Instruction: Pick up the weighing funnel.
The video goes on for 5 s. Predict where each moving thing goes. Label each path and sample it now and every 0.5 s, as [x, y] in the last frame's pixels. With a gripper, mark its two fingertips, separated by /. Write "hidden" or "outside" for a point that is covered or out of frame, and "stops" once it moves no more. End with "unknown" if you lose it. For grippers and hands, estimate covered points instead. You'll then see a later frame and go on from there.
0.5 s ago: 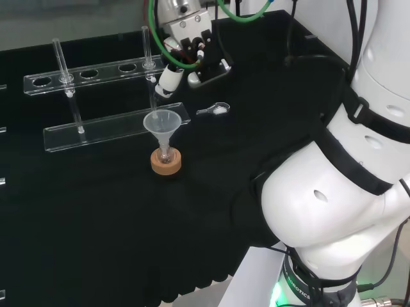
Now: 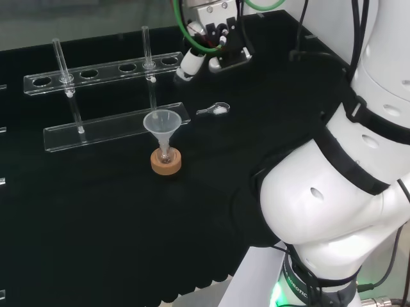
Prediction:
robot gripper: [179, 81]/[177, 63] [191, 84]/[188, 65] [202, 87]/[200, 68] [213, 90]/[211, 71] [219, 109]/[217, 90] [221, 112]/[218, 93] [221, 114]/[217, 95] [220, 116]/[216, 96] stops

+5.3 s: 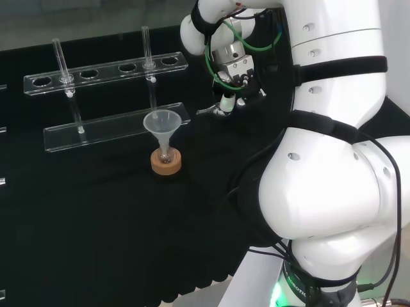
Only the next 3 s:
clear glass weighing funnel with white powder: [215, 109] [215, 109] [215, 109] [215, 109] [215, 106] [216, 103] [219, 100]
robot gripper: [221, 117]/[216, 98] [223, 118]/[217, 99] [223, 118]/[218, 100] [222, 116]/[218, 104] [223, 114]/[220, 102] [224, 111]/[221, 100] [227, 108]/[224, 98]

